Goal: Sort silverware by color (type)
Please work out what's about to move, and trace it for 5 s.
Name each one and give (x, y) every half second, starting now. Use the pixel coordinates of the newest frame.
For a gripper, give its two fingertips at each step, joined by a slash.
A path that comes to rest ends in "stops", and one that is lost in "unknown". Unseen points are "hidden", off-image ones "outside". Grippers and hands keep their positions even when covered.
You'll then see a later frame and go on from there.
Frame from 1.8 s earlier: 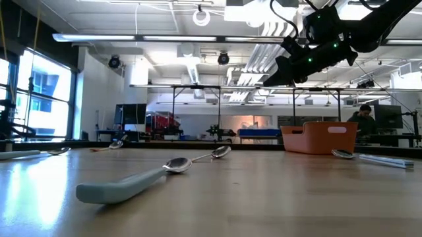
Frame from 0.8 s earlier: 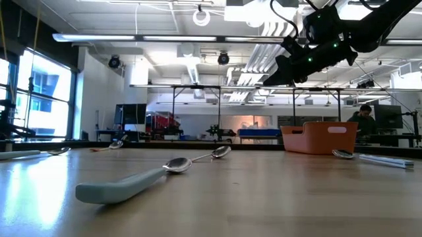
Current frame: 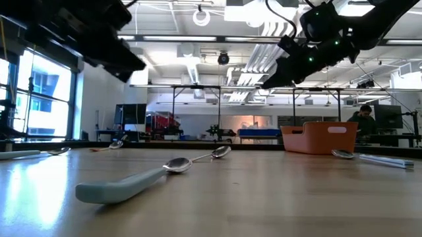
spoon with pale green handle: (34, 153) (34, 153) (34, 153) (34, 153) (34, 153) (34, 153) (34, 153) (34, 153) (34, 153) (34, 153) (55, 149)
robot's left gripper: (143, 65)/(143, 65) (188, 102)/(188, 102) (192, 100)/(192, 100) (190, 103)/(190, 103) (185, 109)/(185, 109) (174, 122)/(174, 122) (157, 126)/(159, 126) (112, 117)/(112, 116) (39, 113)/(41, 113) (34, 155)/(41, 158) (49, 156)/(49, 156)
robot's right gripper: (262, 86)/(262, 86) (278, 92)/(278, 92) (307, 96)/(310, 97) (310, 98)/(316, 100) (279, 103)/(282, 106) (235, 100)/(235, 100) (224, 92)/(224, 92) (203, 104)/(203, 104) (196, 111)/(196, 111) stops

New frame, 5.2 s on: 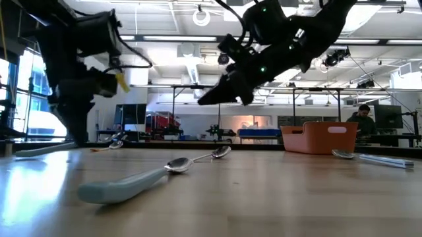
spoon with pale green handle: (69, 145) (178, 79) (201, 43) (204, 41) (222, 32) (290, 68) (306, 116) (307, 131) hidden hidden hidden
robot's left gripper: (86, 145)/(86, 145) (183, 74)/(183, 74) (203, 39)/(203, 39) (206, 35)/(206, 34) (206, 49)/(208, 43) (193, 79)/(196, 73) (193, 79)/(196, 74) (192, 85)/(195, 80) (191, 86)/(194, 81) (189, 98)/(191, 95) (182, 121)/(183, 120)
robot's right gripper: (199, 101)/(199, 101) (211, 87)/(212, 87) (199, 47)/(209, 48) (198, 50)/(201, 50) (218, 41)/(218, 41) (293, 79)/(294, 79) (308, 126)/(308, 126) (311, 137)/(312, 136) (311, 136)/(316, 136) (306, 108)/(308, 108) (272, 91)/(273, 92)

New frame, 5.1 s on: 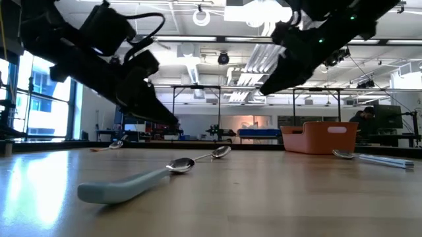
spoon with brown wooden handle: (200, 157) (200, 157) (201, 157) (218, 147) (298, 97) (382, 46) hidden hidden hidden hidden hidden
robot's left gripper: (177, 124)/(179, 123) (163, 118)/(163, 117) (161, 120)/(161, 119) (161, 121)/(161, 120) (163, 116)/(163, 116) (163, 116)/(163, 116) (163, 116)/(163, 115) (163, 116)/(163, 115) (162, 116)/(162, 115) (158, 125)/(157, 125) (158, 125)/(157, 125)
robot's right gripper: (261, 92)/(262, 93) (221, 128)/(216, 124) (210, 155)/(203, 152) (217, 158)/(217, 158) (281, 98)/(281, 98) outside outside outside outside (319, 102)/(319, 102) (222, 98)/(222, 98)

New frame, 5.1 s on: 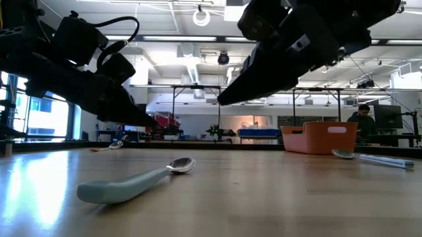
spoon with pale green handle: (136, 180) (136, 180) (136, 180) (122, 178) (150, 168) hidden hidden hidden hidden hidden hidden
robot's left gripper: (158, 125)/(157, 125) (158, 126)/(157, 126) (158, 126)/(157, 125) (156, 128)/(156, 128) (154, 132)/(154, 132) (154, 133)/(153, 133) (156, 130)/(155, 130) stops
robot's right gripper: (219, 101)/(219, 101) (202, 119)/(202, 119) (190, 105)/(188, 106) (175, 170)/(163, 167) (182, 176)/(181, 176) (251, 111)/(251, 111) (313, 110)/(313, 110) (316, 132)/(316, 132) (318, 142)/(321, 142) (331, 109)/(333, 109) (343, 139)/(351, 141)

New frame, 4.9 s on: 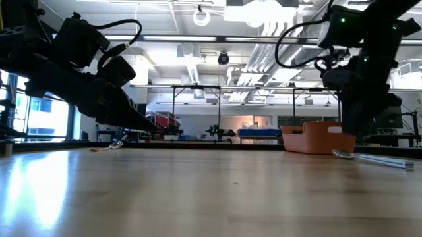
spoon with clear handle: (373, 159) (375, 159) (331, 138) (264, 104) (229, 74) (223, 49) (223, 36) (222, 37) hidden hidden hidden
robot's left gripper: (156, 129)/(156, 129) (156, 130)/(156, 129) (158, 126)/(158, 126) (179, 90)/(176, 87) (204, 54)/(199, 41) (219, 56)/(215, 45) (240, 46)/(237, 37) (239, 44)/(238, 43) (206, 62)/(206, 61) (27, 49)/(25, 48) outside
robot's right gripper: (345, 132)/(351, 134) (355, 164)/(363, 164) (317, 149)/(318, 149) (246, 89)/(246, 89) (220, 57)/(220, 57) (218, 26)/(218, 26) (219, 10)/(219, 11) (219, 8)/(219, 9) (226, 24)/(230, 29) (246, 39)/(246, 39) (246, 44)/(246, 44)

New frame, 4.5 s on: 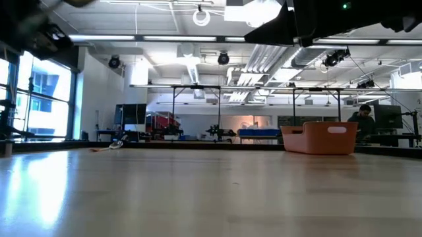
robot's left gripper: (27, 49)/(25, 48) outside outside outside outside outside outside outside (93, 106)/(92, 103) (128, 111)/(133, 105) (107, 125)/(117, 123)
robot's right gripper: (246, 39)/(246, 39) (246, 44)/(246, 44) (247, 48)/(247, 48) (247, 50)/(248, 50) (246, 50)/(247, 50) (246, 50)/(247, 50) (247, 52)/(247, 52) (247, 55)/(248, 55) (250, 63)/(250, 63) (250, 65)/(250, 64) (250, 73)/(250, 73)

